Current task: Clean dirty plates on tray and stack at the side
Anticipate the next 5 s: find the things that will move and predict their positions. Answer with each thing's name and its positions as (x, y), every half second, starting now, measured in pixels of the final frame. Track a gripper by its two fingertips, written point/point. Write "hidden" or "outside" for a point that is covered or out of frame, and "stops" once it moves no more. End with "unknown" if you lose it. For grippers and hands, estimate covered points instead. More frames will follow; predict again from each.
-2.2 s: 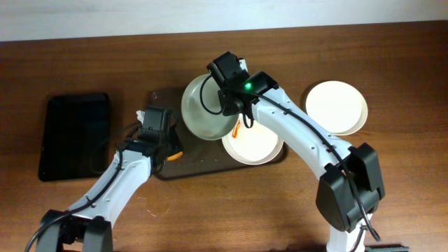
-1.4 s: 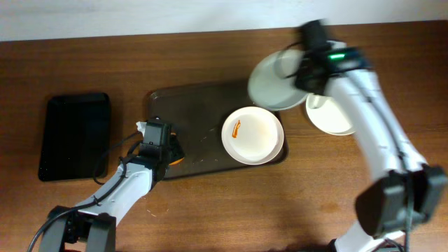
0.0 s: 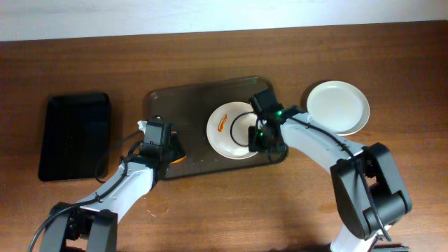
pinkish white plate: (236, 130) (222, 132) (218, 136) (215, 141) (215, 142) (215, 142) (215, 142) (213, 143) (212, 143) (251, 118) (288, 78)
green and orange sponge: (176, 148) (176, 148) (176, 148) (181, 131) (214, 140) (186, 118) (209, 132) (195, 127) (181, 122) hidden hidden
robot's left gripper: (168, 146)/(168, 146) (168, 146)/(168, 146) (168, 146)/(168, 146) (172, 131)/(172, 131) (211, 139)/(211, 139) (181, 123)/(181, 123) (205, 132)/(205, 132) (186, 121)/(186, 121) (169, 132)/(169, 132) (177, 145)/(177, 145) (176, 145)/(176, 145)
robot's right gripper: (251, 145)/(265, 146) (251, 131)/(255, 131) (247, 143)/(248, 144) (242, 138)/(243, 138) (241, 137)/(241, 137) (241, 137)/(241, 137) (241, 137)/(241, 137) (241, 137)/(241, 137) (238, 139)/(238, 139) (281, 110)/(282, 110) (302, 72)/(303, 72)

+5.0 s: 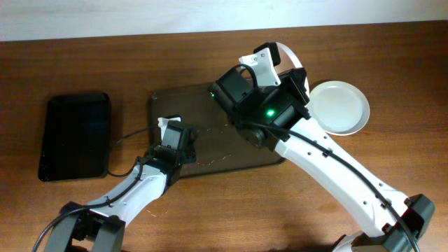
pinkish white plate: (288, 78) (354, 99) (340, 106) stops
robot's left gripper: (176, 145)/(176, 145) (176, 145)/(176, 145) (176, 144)/(176, 144) (110, 119)/(110, 119) (60, 134)/(79, 116) (68, 158)/(95, 134) (68, 158)/(95, 134) (68, 158)/(95, 134) (68, 158)/(95, 134) (68, 158)/(95, 134) (94, 164)/(130, 149)
robot's right gripper: (302, 72)/(303, 72) (384, 112)/(384, 112) (305, 103)/(323, 111) (242, 136)/(270, 133) (243, 142)/(272, 138) (266, 170)/(302, 165) (282, 161)/(316, 159) (307, 150)/(339, 145) (316, 151)/(353, 149) stops

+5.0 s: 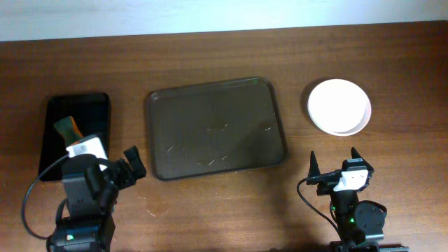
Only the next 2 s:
robot's left gripper: (94, 164)/(130, 149) (116, 159)/(153, 161) (109, 165)/(148, 163) stops

